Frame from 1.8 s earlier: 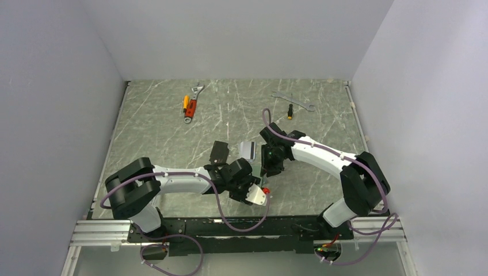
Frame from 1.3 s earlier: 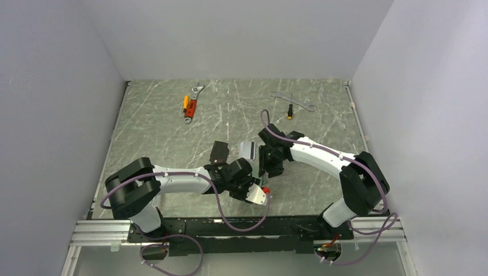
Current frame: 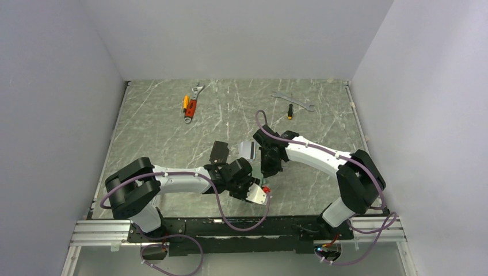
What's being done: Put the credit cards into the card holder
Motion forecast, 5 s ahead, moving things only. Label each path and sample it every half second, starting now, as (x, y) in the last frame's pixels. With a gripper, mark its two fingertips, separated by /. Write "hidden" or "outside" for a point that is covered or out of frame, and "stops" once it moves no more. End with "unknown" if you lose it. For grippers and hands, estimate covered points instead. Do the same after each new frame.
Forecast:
robot's left gripper: (250, 186)/(247, 195) (250, 186)/(247, 195) (250, 187)/(247, 195) (249, 187)/(247, 195) (249, 187)/(247, 194) (249, 188)/(247, 195) (249, 188)/(247, 195) (249, 188)/(247, 195) (248, 189)/(246, 196) (246, 174)/(243, 187) (231, 148)/(231, 164)
robot's right gripper: (265, 176)/(266, 176) (260, 175)/(260, 175) (256, 178)/(256, 178) (254, 178)/(254, 178) (253, 179)/(253, 179) (253, 179)/(253, 179) (253, 179)/(253, 179) (252, 180)/(252, 181) (252, 181)/(252, 181) stops

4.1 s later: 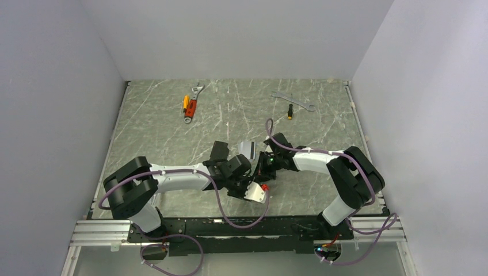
green card holder: hidden (252, 181) (249, 179) (249, 179) (256, 176) (258, 175) stops
robot's left gripper: (248, 188)/(245, 195) (245, 165)/(242, 181) (226, 145)/(227, 161) (211, 137)/(216, 155) (189, 135)/(199, 148) (183, 137)/(194, 150) (217, 150)/(221, 171) (240, 171)/(237, 192) (249, 175)/(245, 194) (254, 181)/(250, 194) (255, 183)/(252, 191)
robot's right gripper: (252, 181)/(252, 181) (253, 183)/(253, 184) (248, 184)/(248, 184) (244, 179)/(247, 180) (242, 167)/(258, 170) (230, 157)/(248, 158) (256, 170)/(272, 171) (263, 171)/(271, 171) (270, 169)/(271, 169) (270, 171)/(271, 171) (262, 172)/(262, 172)

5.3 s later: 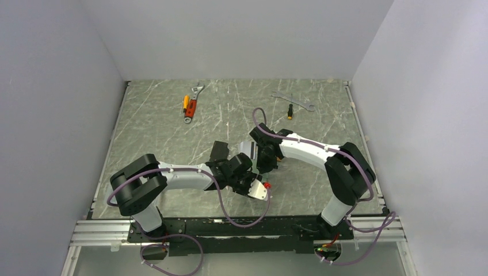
green card holder: (258, 172) (258, 172) (258, 172) (258, 173) (258, 174) (257, 174) (257, 175) (257, 176) (258, 177) (246, 175) (241, 173)
robot's left gripper: (254, 183)/(252, 191) (254, 183)/(252, 191) (254, 183)/(251, 191) (251, 183)/(248, 192) (242, 172)/(238, 186) (208, 155)/(210, 173) (162, 123)/(175, 135) (146, 123)/(163, 127) (150, 125)/(168, 130) (150, 124)/(169, 131) (154, 127)/(172, 133)
robot's right gripper: (261, 172)/(262, 172) (260, 173)/(260, 173) (259, 174)/(260, 174) (260, 176)/(261, 176) (260, 176)/(261, 176) (261, 176)/(261, 176) (260, 176)/(261, 176) (260, 176)/(260, 175) (258, 177)/(269, 169) (243, 174)/(249, 172) (234, 172)/(252, 167)

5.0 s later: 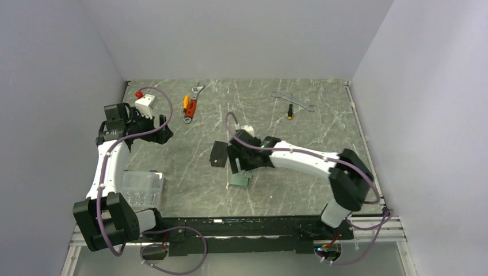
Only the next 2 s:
robot's left gripper: (155, 127)/(173, 133) (155, 126)/(174, 129) (157, 134)/(175, 138) (161, 133)/(181, 139) (160, 131)/(179, 137)
robot's right gripper: (235, 169)/(254, 164) (286, 130)/(309, 133) (320, 134)/(341, 143) (319, 138)/(339, 146) (319, 133)/(339, 140)

